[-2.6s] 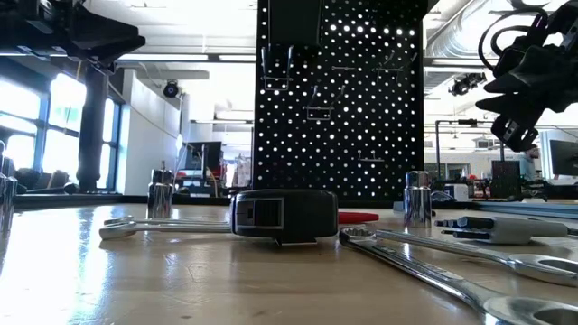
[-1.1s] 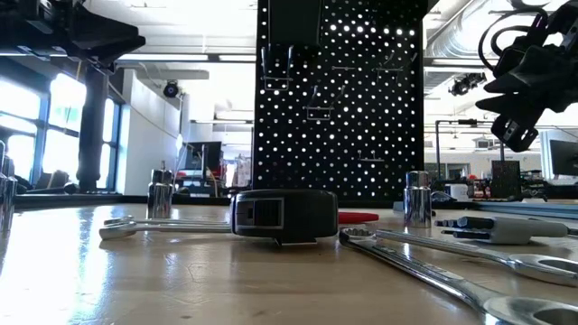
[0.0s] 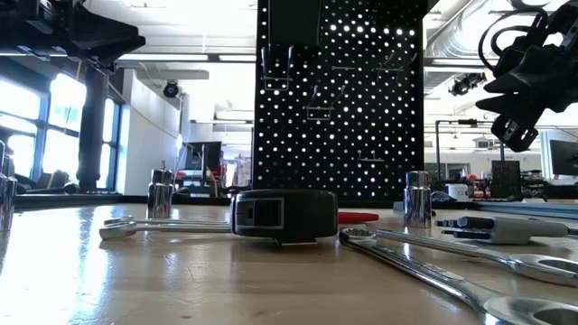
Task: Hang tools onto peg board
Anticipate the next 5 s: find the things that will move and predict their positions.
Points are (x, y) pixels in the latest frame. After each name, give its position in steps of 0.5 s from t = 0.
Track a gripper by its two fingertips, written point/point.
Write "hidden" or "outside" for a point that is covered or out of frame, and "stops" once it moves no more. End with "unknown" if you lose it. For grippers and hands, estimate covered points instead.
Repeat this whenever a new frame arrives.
robot's left gripper: (146, 39)/(139, 31) (146, 33)/(139, 25) (149, 27)/(144, 17) outside outside (143, 80)/(141, 74) (147, 124)/(146, 113) (146, 157)/(138, 148) (160, 178)/(153, 181) (181, 186)/(180, 189) (189, 189)/(188, 190)

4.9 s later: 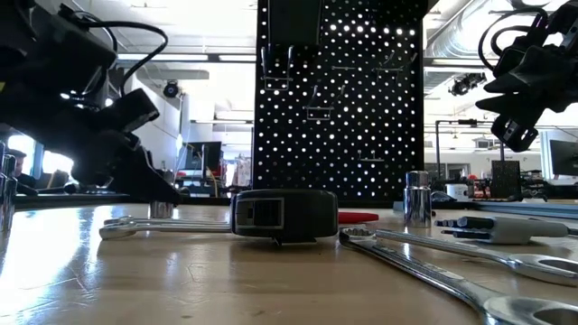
chrome socket: (162, 195) (183, 169) (240, 98) (270, 59) (300, 20) hidden hidden hidden hidden hidden hidden
robot's left gripper: (184, 195)/(184, 197) (206, 170)/(205, 169) (265, 96)/(264, 92) (307, 40)/(306, 31) (320, 10)/(320, 1) outside outside outside outside outside outside
robot's right gripper: (484, 93)/(478, 106) (474, 91)/(469, 104) (459, 92)/(457, 105) (462, 67)/(454, 80) (443, 25)/(429, 42) outside outside outside outside outside outside

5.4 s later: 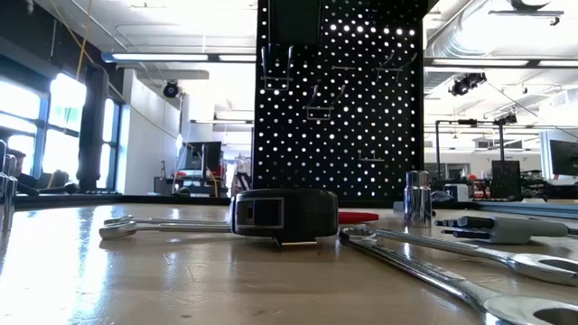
robot's left gripper: outside outside outside outside outside outside outside outside (179, 103)/(152, 96) (100, 101)/(78, 92) (3, 129)/outside
robot's right gripper: outside outside outside outside outside/(400, 1) outside outside/(399, 0) outside outside outside outside

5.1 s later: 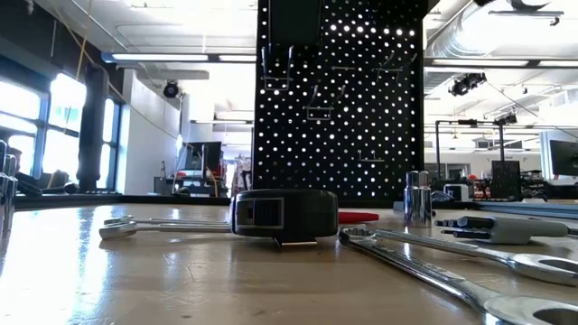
chrome socket: (4, 194) (6, 194) (8, 193) (83, 102) hidden hidden hidden hidden hidden hidden hidden
robot's left gripper: outside (24, 177)/(4, 177) (28, 179)/(17, 179) (96, 90)/(92, 85) outside outside outside outside outside outside outside
robot's right gripper: outside/(477, 1) outside/(469, 12) outside/(465, 9) outside outside outside outside outside outside outside outside

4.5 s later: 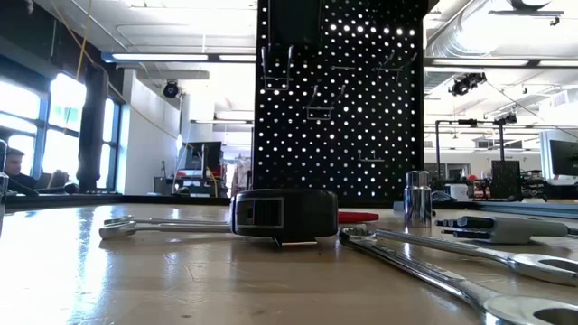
large chrome socket: (0, 190) (0, 190) (0, 190) (0, 190) (0, 190) (0, 190) (0, 190) (0, 190) (0, 190) (5, 191) (56, 122)
robot's left gripper: outside outside (268, 29)/(256, 7) (264, 85)/(240, 63) (264, 87)/(239, 65) (252, 94)/(217, 69) (168, 116)/(108, 96) (73, 103)/outside (50, 147)/outside (49, 182)/outside (59, 132)/(20, 124)

